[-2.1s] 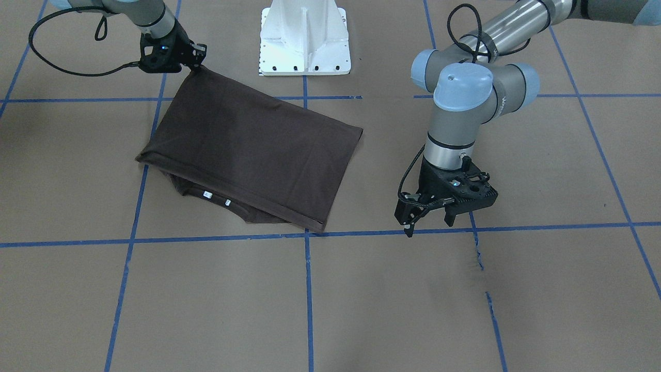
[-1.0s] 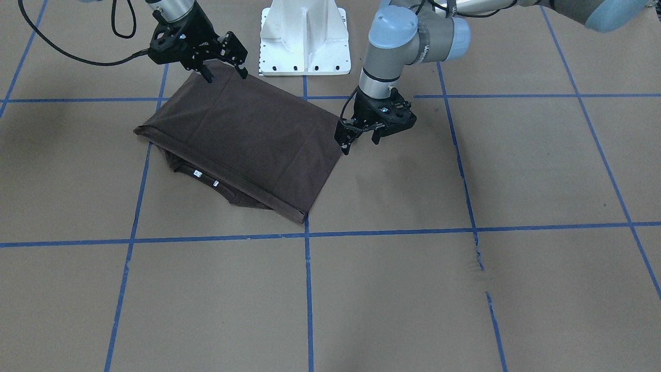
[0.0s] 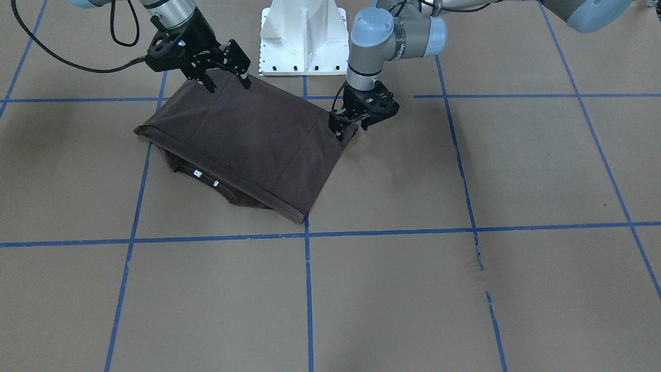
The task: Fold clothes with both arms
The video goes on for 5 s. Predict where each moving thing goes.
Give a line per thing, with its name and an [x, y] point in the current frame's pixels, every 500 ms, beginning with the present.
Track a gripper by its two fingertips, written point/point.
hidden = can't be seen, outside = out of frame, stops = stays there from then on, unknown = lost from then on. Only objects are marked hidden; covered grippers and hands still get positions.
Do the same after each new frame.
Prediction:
dark brown T-shirt: [246, 146] [246, 146] [265, 157] [286, 170] [306, 183] [309, 194] [311, 205] [314, 216] stops
robot's left gripper: [363, 130]/[339, 140] [358, 132]/[342, 139] [351, 133]/[348, 135] [368, 153]/[366, 154] [401, 227]/[399, 228] [379, 281]/[376, 282] [382, 296]/[379, 297] [391, 292]/[363, 297] [404, 255]/[365, 261] [412, 225]/[373, 230] [412, 221]/[373, 226]
robot's right gripper: [248, 88]/[216, 92] [247, 89]/[215, 92] [247, 89]/[215, 93] [246, 91]/[214, 95] [245, 91]/[213, 95] [245, 90]/[213, 94] [245, 91]/[213, 95] [237, 106]/[204, 110] [250, 133]/[212, 134] [272, 141]/[235, 143] [278, 135]/[243, 137]

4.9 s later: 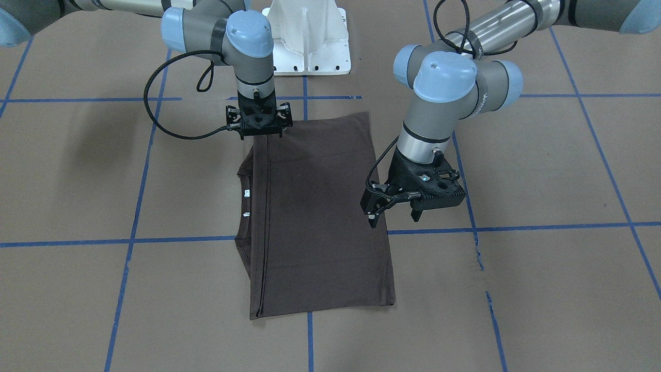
robot's right gripper: [278, 136]/[243, 138] [273, 135]/[239, 138] [266, 136]/[233, 138] [259, 132]/[225, 134] [247, 132]/[213, 133] [230, 130]/[195, 131] [253, 131]/[218, 136] [274, 139]/[240, 145] [267, 140]/[233, 145] [259, 142]/[225, 145] [243, 141]/[208, 142]

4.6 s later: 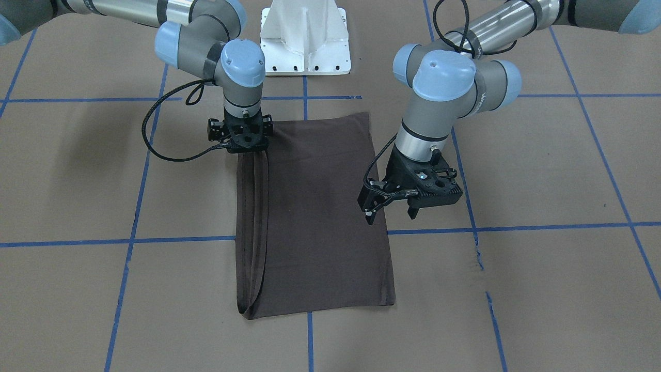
robot's left gripper: [409, 218]/[370, 223] [407, 217]/[368, 221] [406, 214]/[366, 217] [400, 167]/[367, 172] [372, 126]/[347, 136] [372, 121]/[349, 131] [372, 119]/[349, 130] [368, 121]/[351, 129] [358, 124]/[357, 124] [354, 119]/[353, 119] [355, 119]/[354, 120]
robot's right gripper: [256, 142]/[223, 145] [235, 139]/[200, 140] [232, 136]/[195, 138] [253, 129]/[215, 135] [258, 123]/[219, 128] [259, 122]/[220, 128] [260, 121]/[221, 127] [260, 118]/[221, 124] [259, 115]/[220, 121] [259, 115]/[221, 118] [273, 115]/[238, 110]

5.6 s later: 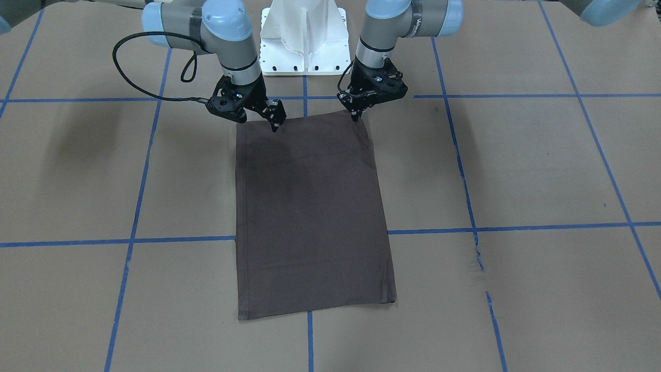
dark brown T-shirt: [312, 216] [312, 216] [312, 216] [312, 216] [311, 215] [311, 215] [311, 215] [310, 209] [309, 203] [310, 184] [311, 179]
robot's left gripper: [355, 121]/[354, 121] [355, 121]/[355, 121] [356, 121]/[355, 121] [356, 122]/[355, 122] [357, 123]/[356, 123] [357, 123]/[356, 123] [356, 123]/[356, 123] [356, 123]/[355, 123] [357, 116]/[356, 116] [354, 88]/[353, 88] [350, 74]/[350, 74]
robot's right gripper: [274, 130]/[244, 120] [268, 132]/[238, 121] [266, 134]/[237, 123] [266, 134]/[238, 123] [265, 134]/[240, 125] [264, 133]/[248, 128] [264, 133]/[256, 130] [264, 132]/[262, 131] [266, 121]/[264, 120] [263, 93]/[261, 93] [260, 100]/[258, 100]

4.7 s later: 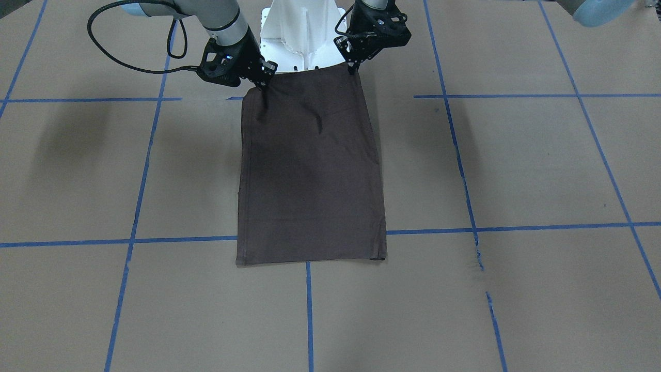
dark brown T-shirt: [311, 172] [311, 186] [311, 201] [311, 205] [311, 210] stops
robot's left gripper: [352, 74]/[351, 74] [353, 93]/[353, 93] [370, 169]/[369, 169] [376, 195]/[375, 195] [377, 216]/[376, 216] [432, 257]/[400, 269] [453, 257]/[414, 269] [459, 246]/[421, 255] stops
robot's right gripper: [264, 90]/[262, 90] [259, 124]/[257, 123] [256, 180]/[254, 179] [260, 209]/[259, 208] [260, 230]/[258, 229] [244, 292]/[226, 280] [214, 295]/[176, 277] [272, 228]/[232, 221] [308, 194]/[272, 194] [305, 181]/[284, 182] [299, 179]/[283, 180]

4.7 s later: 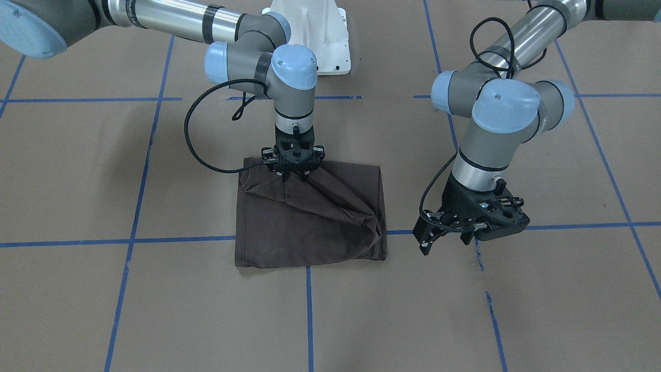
robot's left gripper: [462, 244]/[424, 253] [462, 244]/[424, 253] [462, 244]/[424, 252] [461, 244]/[423, 252] [460, 244]/[422, 252] [459, 243]/[421, 252] [460, 244]/[422, 253] [460, 244]/[422, 253] [470, 242]/[429, 247] [602, 232]/[553, 227] outside
robot's right gripper: [301, 180]/[284, 181] [298, 179]/[282, 180] [288, 180]/[285, 180] [285, 180]/[285, 180] [273, 194]/[273, 194] [245, 235]/[245, 235] [239, 278]/[213, 282] [202, 290]/[154, 298] [61, 278]/[10, 284] outside outside

